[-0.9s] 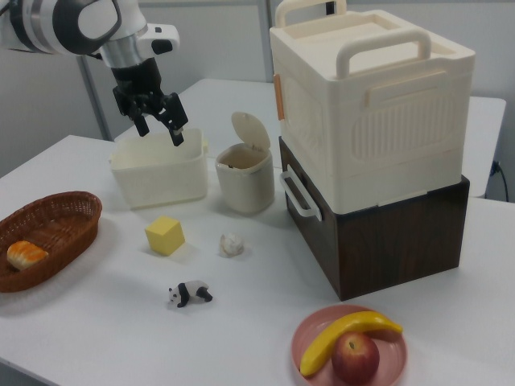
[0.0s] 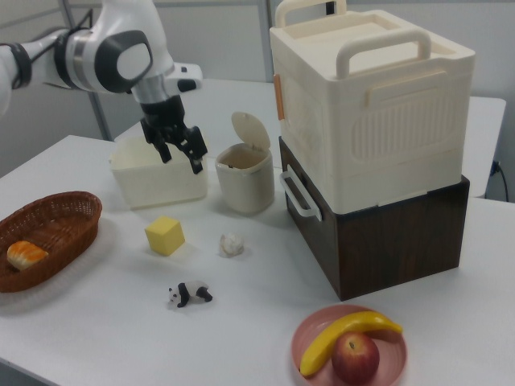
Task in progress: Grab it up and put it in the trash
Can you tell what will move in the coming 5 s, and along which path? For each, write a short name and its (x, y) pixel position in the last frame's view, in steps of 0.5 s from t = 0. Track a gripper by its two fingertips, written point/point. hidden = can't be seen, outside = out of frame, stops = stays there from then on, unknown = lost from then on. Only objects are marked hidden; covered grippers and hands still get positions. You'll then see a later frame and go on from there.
crumpled white paper ball: (232, 244) (232, 244) (232, 244) (231, 240) (229, 223) (227, 207) (221, 160) (223, 143) (229, 144) hidden hidden
gripper: (199, 173)/(170, 164) (229, 207)/(202, 197) (239, 231)/(214, 222) (247, 243)/(221, 234) (244, 250)/(233, 247) (242, 226)/(239, 225) (223, 148)/(220, 148) (231, 137)/(229, 137) (235, 140)/(231, 139) (248, 142)/(221, 139) (230, 147)/(202, 144)

